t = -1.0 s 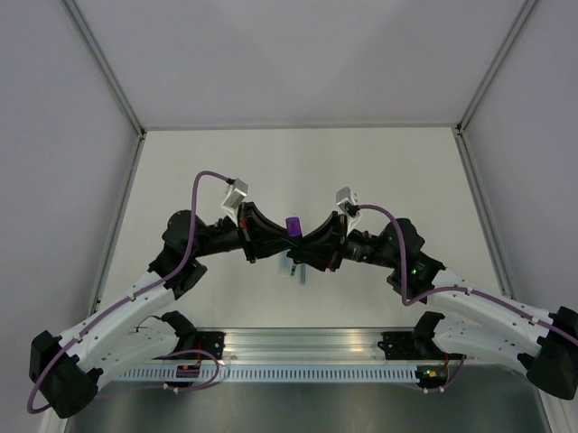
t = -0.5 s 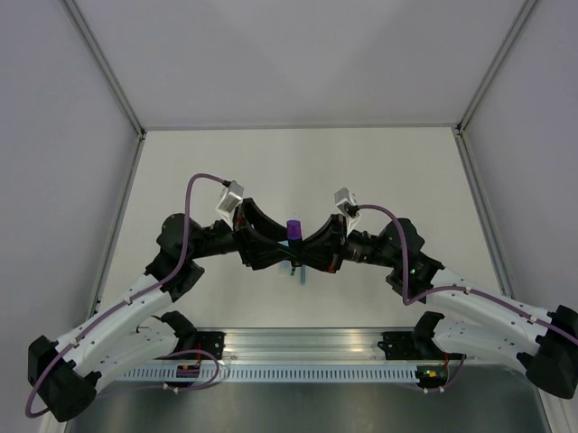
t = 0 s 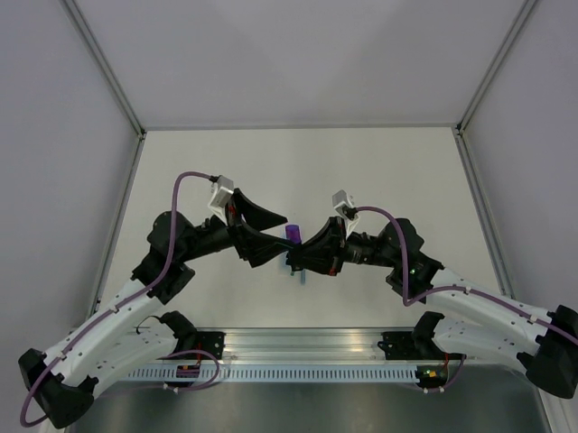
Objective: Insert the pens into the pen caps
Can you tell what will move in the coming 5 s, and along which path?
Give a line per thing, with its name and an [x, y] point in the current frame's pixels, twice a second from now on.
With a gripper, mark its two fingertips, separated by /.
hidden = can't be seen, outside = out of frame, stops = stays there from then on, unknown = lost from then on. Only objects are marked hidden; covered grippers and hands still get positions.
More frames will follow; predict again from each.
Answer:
black highlighter with purple cap: [294, 248] [292, 252] [291, 252] [282, 249] [276, 245] [274, 239] [284, 236] [291, 238] [292, 242] stops
robot's left gripper: [287, 219]/[294, 241] [282, 209]/[290, 233] [299, 237]/[299, 237] [288, 239]/[288, 241] [278, 231]/[278, 232] [280, 227]/[279, 233] [285, 234]/[283, 258] [279, 224]/[283, 249] [278, 209]/[284, 230] [285, 211]/[288, 228] [293, 222]/[293, 227]
robot's right gripper: [287, 258]/[287, 256] [285, 262]/[285, 260] [284, 263]/[284, 261] [282, 258]/[282, 256] [271, 251]/[271, 250] [271, 249]/[271, 247] [278, 245]/[278, 243] [287, 244]/[287, 242] [287, 250]/[287, 248] stops

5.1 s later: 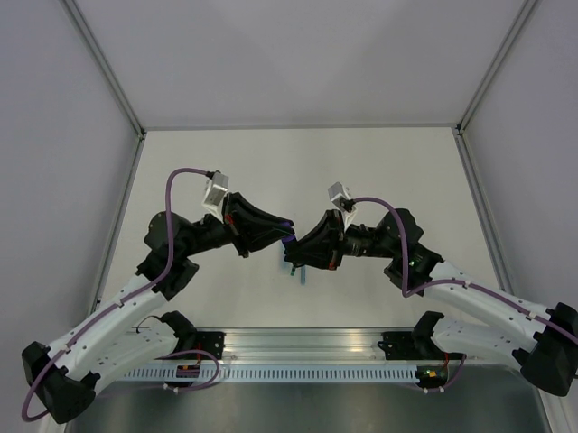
black highlighter with purple cap: [292, 245] [285, 245] [276, 240] [271, 231] [274, 224] [276, 216] [287, 210] [311, 229] [313, 240] [314, 251] [314, 253]
robot's left gripper: [294, 226]/[294, 227] [288, 231]/[288, 232] [273, 223]/[273, 223] [269, 216]/[269, 216] [270, 209]/[270, 209] [274, 200]/[274, 201] [280, 208]/[296, 223] [253, 231]/[279, 237] [245, 224]/[272, 228] stops
robot's right gripper: [285, 254]/[285, 253] [282, 255]/[282, 253] [271, 245]/[271, 243] [268, 238]/[268, 236] [270, 230]/[270, 228] [272, 224]/[272, 222] [282, 217]/[283, 216] [309, 234]/[311, 234] [324, 248]/[325, 248] [317, 254]/[322, 255] [312, 244]/[334, 245]

